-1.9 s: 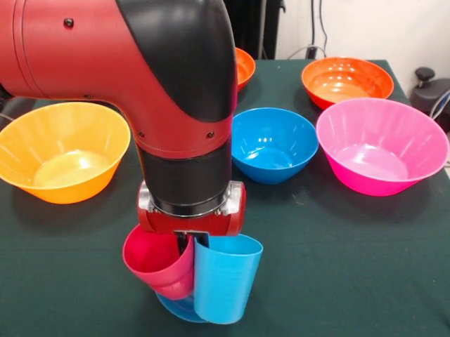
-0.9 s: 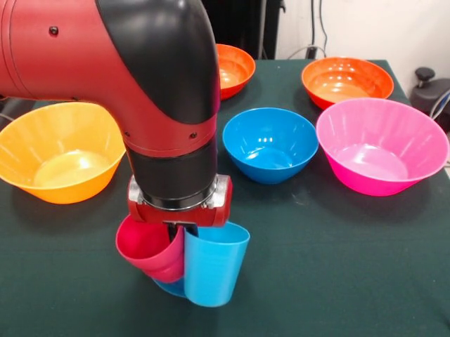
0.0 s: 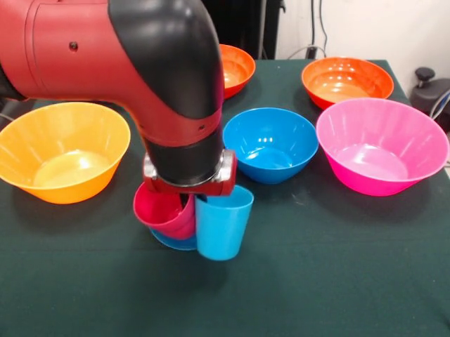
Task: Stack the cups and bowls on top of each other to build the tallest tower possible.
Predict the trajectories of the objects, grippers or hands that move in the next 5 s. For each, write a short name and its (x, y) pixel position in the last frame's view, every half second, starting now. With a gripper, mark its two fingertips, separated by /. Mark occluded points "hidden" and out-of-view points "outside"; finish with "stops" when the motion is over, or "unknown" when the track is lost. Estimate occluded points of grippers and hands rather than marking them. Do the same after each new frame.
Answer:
pink cup: (167, 210) (182, 187) (170, 178) (157, 184) (147, 193) (153, 192) (165, 165) (170, 113) (161, 105) (164, 120) (171, 101)
light blue cup: (223, 222) (238, 199) (228, 191) (214, 198) (201, 207) (206, 205) (218, 178) (226, 128) (217, 120) (218, 134) (223, 115)
translucent blue bowl: (186, 215) (187, 217) (184, 215) (179, 210) (171, 203) (162, 195) (164, 187) (172, 177) (174, 174) stops
small pink bowl: hidden hidden hidden hidden hidden (156, 185) (158, 183) (158, 178) stops
gripper: (198, 216)/(198, 216) (214, 192)/(214, 192) (205, 183)/(205, 183) (190, 186)/(190, 186) (178, 201)/(178, 201) (183, 203)/(183, 203) (194, 177)/(194, 177) (205, 116)/(205, 116) (191, 111)/(191, 111) (193, 127)/(193, 127) (203, 122)/(203, 122)

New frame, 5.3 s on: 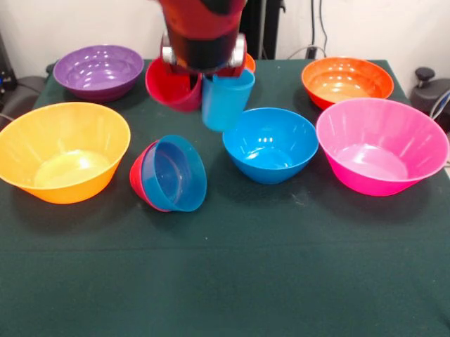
pink cup: (175, 84) (202, 24) (233, 16) (257, 24) (256, 38) (259, 45) (261, 57) (259, 74) (257, 89) (255, 96) (244, 100)
light blue cup: (226, 98) (256, 35) (291, 24) (318, 30) (314, 48) (313, 56) (312, 68) (309, 84) (307, 99) (305, 106) (293, 111)
gripper: (204, 93)/(204, 93) (224, 29)/(224, 29) (280, 1)/(280, 1) (292, 26)/(292, 26) (288, 44)/(288, 44) (289, 50)/(289, 50) (290, 60)/(290, 60) (288, 80)/(288, 80) (284, 95)/(284, 95) (284, 103)/(284, 103) (273, 106)/(273, 106)

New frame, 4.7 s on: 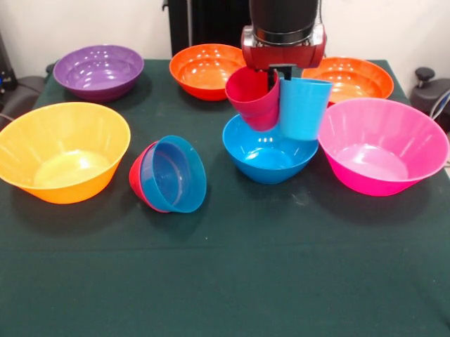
pink cup: (254, 98) (237, 102) (232, 106) (234, 106) (246, 103) (254, 111) (250, 121) (246, 128) stops
light blue cup: (304, 108) (286, 114) (279, 118) (280, 117) (290, 113) (298, 120) (294, 132) (289, 140) stops
gripper: (281, 104)/(281, 104) (264, 109)/(264, 109) (257, 114)/(257, 114) (260, 112)/(260, 112) (270, 108)/(270, 108) (281, 115)/(281, 115) (291, 121)/(267, 121) (288, 121)/(263, 121) (279, 100)/(253, 99) (289, 51)/(259, 49) (293, 38)/(259, 36)

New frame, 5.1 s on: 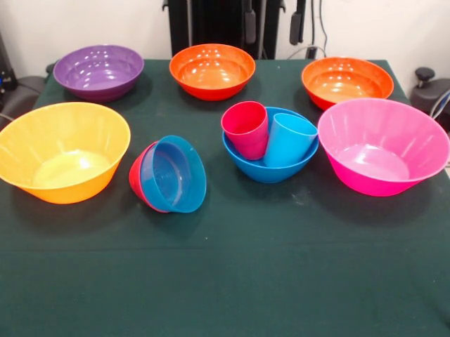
gripper: (293, 42)/(259, 40) (291, 74)/(253, 72) (274, 113)/(236, 110) (247, 132)/(210, 128) (209, 131)/(173, 126) (180, 113)/(145, 107) (175, 123)/(141, 116) (180, 143)/(148, 137) (181, 157)/(150, 151) (182, 161)/(151, 155) (174, 155)/(143, 148)

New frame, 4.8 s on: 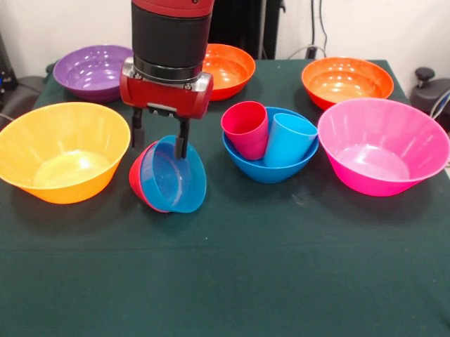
translucent blue bowl: (173, 174) (173, 174) (173, 174) (173, 174) (173, 174) (176, 177) (178, 178) (178, 177) (174, 182) (179, 196) (205, 208)
small pink bowl: (157, 177) (157, 177) (157, 177) (157, 177) (158, 177) (166, 180) (169, 181) (170, 181) (168, 186) (177, 201) (206, 213)
gripper: (176, 157)/(146, 150) (165, 154)/(134, 146) (161, 175)/(131, 168) (161, 187)/(133, 180) (161, 188)/(135, 182) (141, 182)/(139, 181) (140, 179)/(140, 179) (141, 182)/(141, 182) (137, 188)/(137, 188) (143, 205)/(143, 205) (171, 222)/(171, 222)

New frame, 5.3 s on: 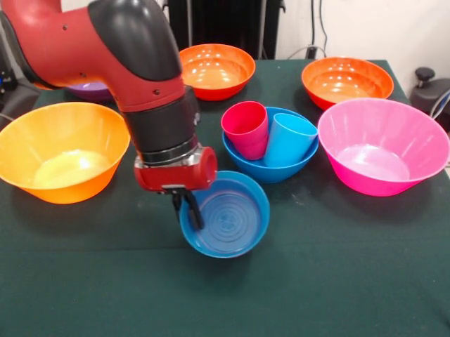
translucent blue bowl: (224, 214) (242, 215) (243, 214) (243, 210) (237, 199) stops
small pink bowl: (225, 218) (242, 222) (243, 222) (243, 219) (238, 214) stops
gripper: (192, 228)/(192, 228) (210, 230)/(210, 230) (211, 230)/(211, 230) (211, 228)/(209, 228) (220, 226)/(193, 228) (222, 226)/(194, 228) (226, 216)/(197, 219) (243, 185)/(212, 188) (245, 158)/(211, 161) (224, 149)/(189, 150) (233, 130)/(199, 131)

